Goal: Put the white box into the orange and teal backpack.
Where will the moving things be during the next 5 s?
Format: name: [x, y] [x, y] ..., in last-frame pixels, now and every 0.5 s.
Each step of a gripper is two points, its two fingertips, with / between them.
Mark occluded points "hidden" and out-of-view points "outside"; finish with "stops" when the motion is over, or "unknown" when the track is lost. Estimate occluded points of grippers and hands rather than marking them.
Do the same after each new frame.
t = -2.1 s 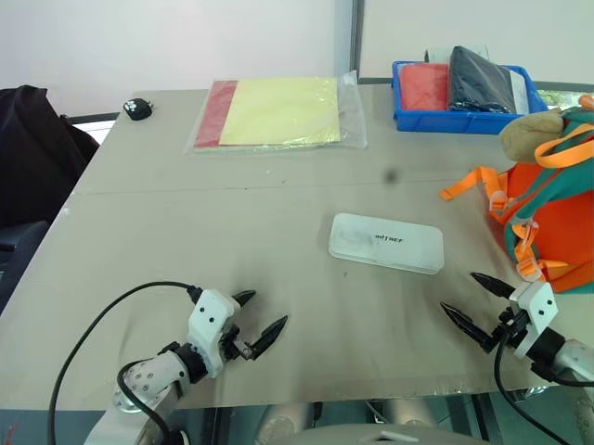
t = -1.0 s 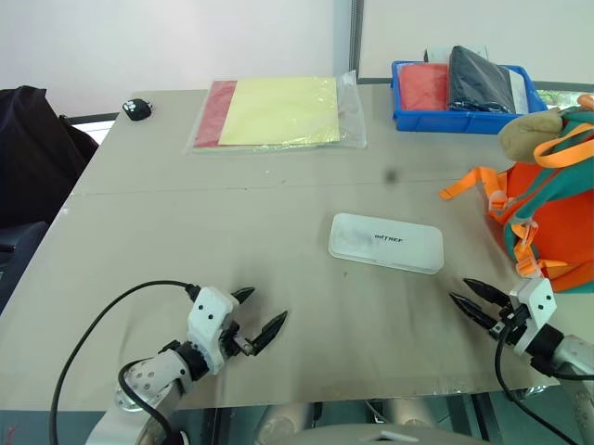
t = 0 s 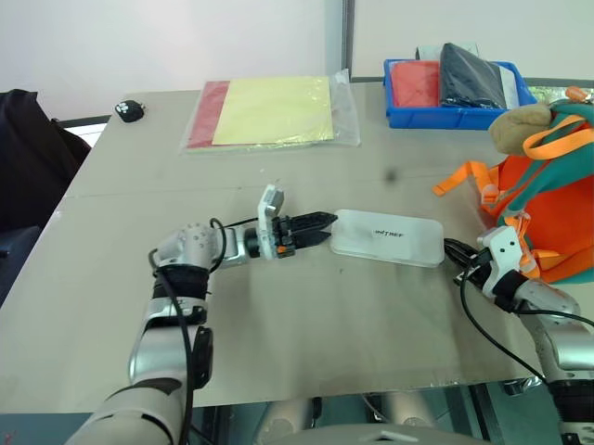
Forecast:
white plastic box: [387, 238] [384, 236] [381, 235] [370, 232] [356, 225] [299, 190] [281, 182] [249, 176] [244, 162] [257, 155] hidden
orange and teal backpack: [554, 198] [551, 195] [555, 198] [558, 201] [554, 199] [551, 192] [532, 177] [456, 172] [412, 197] [401, 176] [406, 175]
tan plush keychain: [522, 130] [515, 128] [521, 131] [527, 133] [521, 130] [516, 126] [492, 121] [394, 168] [398, 236] [381, 197] [379, 192]
left gripper: [338, 217]/[331, 235] [336, 218]/[331, 224] [343, 226]/[338, 228] [361, 229]/[353, 234] [343, 228]/[336, 237] [288, 202]/[281, 210] [273, 194]/[267, 202] [244, 189]/[238, 197] [235, 180]/[230, 187] [248, 178]/[241, 174] [313, 179]/[307, 174]
right gripper: [440, 243]/[444, 238] [437, 241]/[441, 237] [434, 239]/[437, 235] [424, 240]/[427, 235] [441, 241]/[453, 236] [502, 216]/[549, 213] [461, 157]/[467, 151] [375, 187]/[380, 182] [422, 240]/[424, 234] [403, 212]/[406, 206] [398, 213]/[401, 207]

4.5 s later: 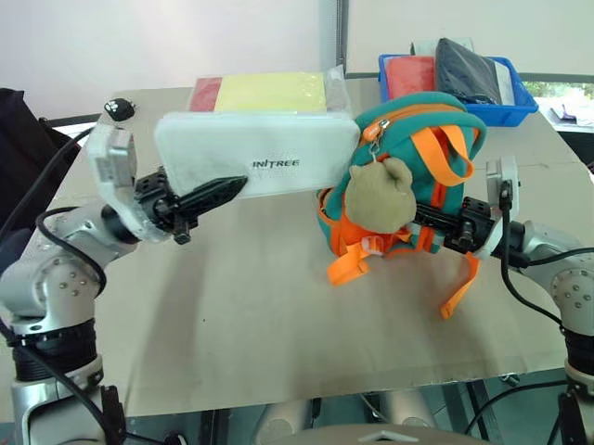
orange and teal backpack: [401, 176] [406, 175] [412, 174] [401, 175] [389, 177] [384, 179] [379, 181] [372, 182] [377, 179] stops
tan plush keychain: [381, 197] [379, 192] [377, 188] [359, 190] [341, 190] [324, 169] [306, 148] [281, 157] [282, 180] [284, 202] [282, 231]
left gripper: [248, 178]/[241, 174] [313, 179]/[307, 174] [378, 181]/[372, 174] [344, 181]/[333, 169] [293, 181]/[276, 170] [298, 170]/[285, 162] [304, 159]/[294, 154] [290, 173]/[283, 169] [290, 195]/[282, 191] [289, 217]/[281, 213] [284, 247]/[272, 237]
right gripper: [403, 212]/[406, 206] [398, 213]/[401, 207] [393, 214]/[395, 208] [387, 212]/[390, 206] [381, 209]/[384, 203] [379, 211]/[382, 205] [378, 213]/[381, 207] [374, 214]/[377, 208] [372, 211]/[375, 205] stops

